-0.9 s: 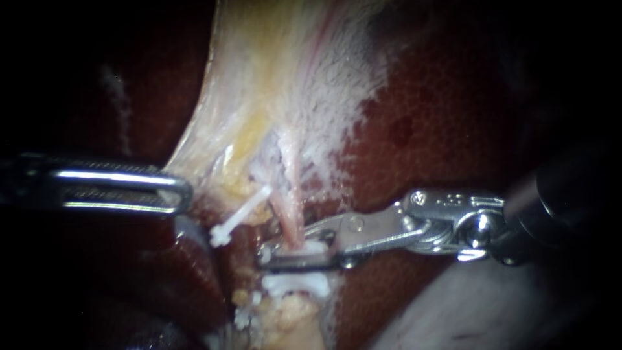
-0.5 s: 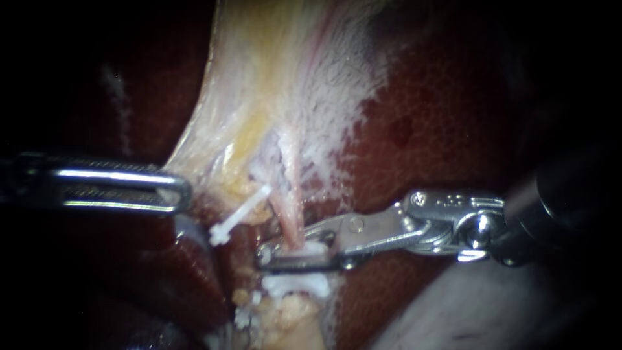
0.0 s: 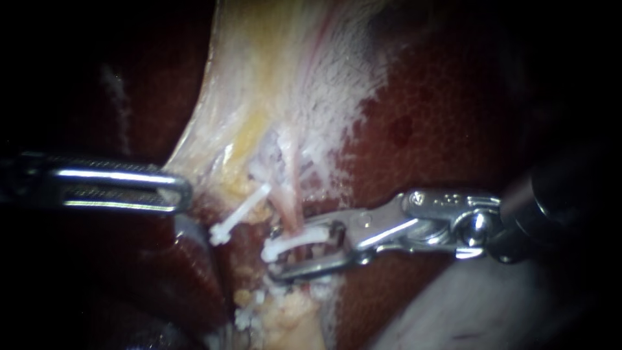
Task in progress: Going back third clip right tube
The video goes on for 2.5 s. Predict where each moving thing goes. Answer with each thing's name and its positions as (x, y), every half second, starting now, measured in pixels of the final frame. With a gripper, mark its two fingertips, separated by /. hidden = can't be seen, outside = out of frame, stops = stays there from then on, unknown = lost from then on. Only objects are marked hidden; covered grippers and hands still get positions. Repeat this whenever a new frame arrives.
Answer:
white surgical clip: (240, 215) (239, 212) (237, 206) (248, 203) (262, 206) (274, 208)
pale yellow gallbladder: (257, 109) (257, 107) (255, 103) (258, 102) (263, 103) (268, 104)
left gripper: (185, 185)/(189, 197) (184, 182)/(188, 195) (181, 172)/(185, 185) (195, 172)/(199, 186) (210, 183)/(214, 196) (222, 192)/(225, 206)
right gripper: (273, 233)/(271, 277) (340, 190)/(342, 253) (368, 171)/(369, 239) (375, 172)/(376, 240) stops

